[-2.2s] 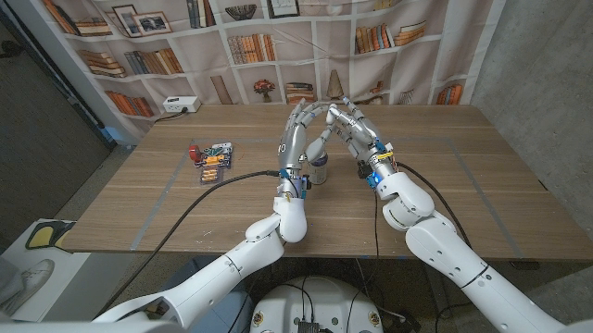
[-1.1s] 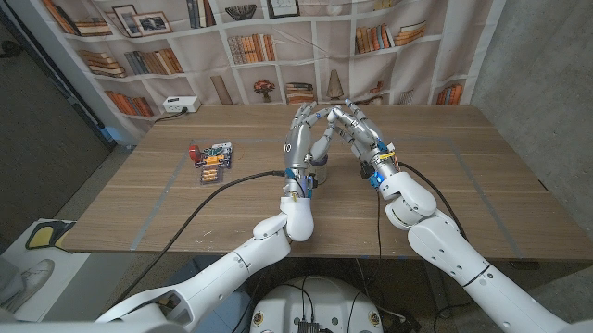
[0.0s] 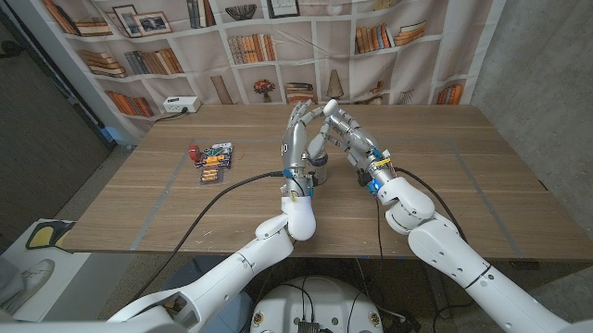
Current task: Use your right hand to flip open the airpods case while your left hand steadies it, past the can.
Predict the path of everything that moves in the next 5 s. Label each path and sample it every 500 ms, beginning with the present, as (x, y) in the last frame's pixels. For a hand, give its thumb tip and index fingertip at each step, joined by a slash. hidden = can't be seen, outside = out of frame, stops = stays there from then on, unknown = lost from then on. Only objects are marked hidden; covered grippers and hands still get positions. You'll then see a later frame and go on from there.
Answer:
white AirPods case: (331, 109) (328, 109) (321, 106) (314, 104) (301, 104) (288, 106) (280, 109) (278, 111) (279, 114) stops
left hand: (329, 121)/(325, 110) (327, 121)/(323, 111) (320, 116)/(316, 108) (314, 111)/(309, 105) (300, 112)/(295, 107) (287, 114)/(282, 110) (280, 117)/(274, 112) (279, 119)/(272, 115) (279, 121)/(273, 119) (280, 123)/(275, 121) (281, 125)/(277, 123)
right hand: (330, 115)/(337, 109) (329, 116)/(338, 110) (333, 114)/(342, 107) (337, 113)/(346, 105) (341, 113)/(349, 105) (343, 112)/(349, 104) (345, 109)/(349, 101) (344, 105)/(351, 98) (341, 102)/(354, 95) (336, 101)/(351, 92) (329, 103)/(347, 89)

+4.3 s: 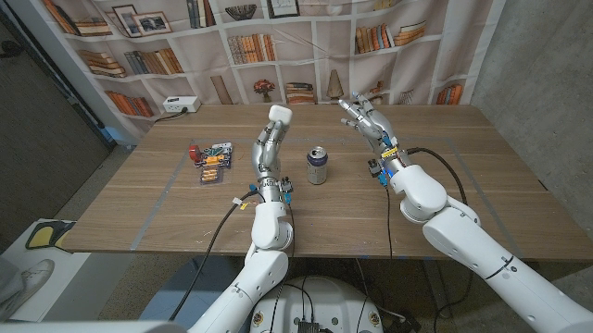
white AirPods case: (280, 115) (281, 117) (283, 118) (284, 120) (284, 121) (284, 121) (285, 122) (286, 123) (287, 125) stops
left hand: (280, 122)/(274, 120) (281, 124)/(276, 122) (282, 126)/(278, 124) (283, 128)/(280, 126) (282, 128)/(280, 126) (282, 129)/(280, 127) (283, 130)/(280, 128) (284, 131)/(282, 129) stops
right hand: (339, 101)/(353, 93) (332, 102)/(349, 90) (324, 104)/(344, 87) (317, 105)/(340, 83) (307, 107)/(331, 82) (297, 108)/(322, 80) (288, 109)/(310, 80) (280, 111)/(300, 80) (275, 112)/(294, 80) (273, 114)/(291, 83) (275, 117)/(289, 84)

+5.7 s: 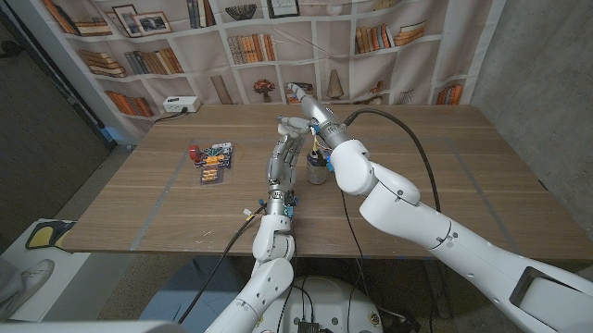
right hand: (277, 118)/(287, 85) (277, 121)/(286, 87) (279, 121)/(284, 87) (281, 120)/(283, 88) (283, 117)/(283, 87) (286, 110)/(284, 86) (286, 101)/(289, 83) (290, 97)/(294, 85) (297, 96)/(296, 90) (307, 102)/(300, 91) (313, 108)/(302, 91)

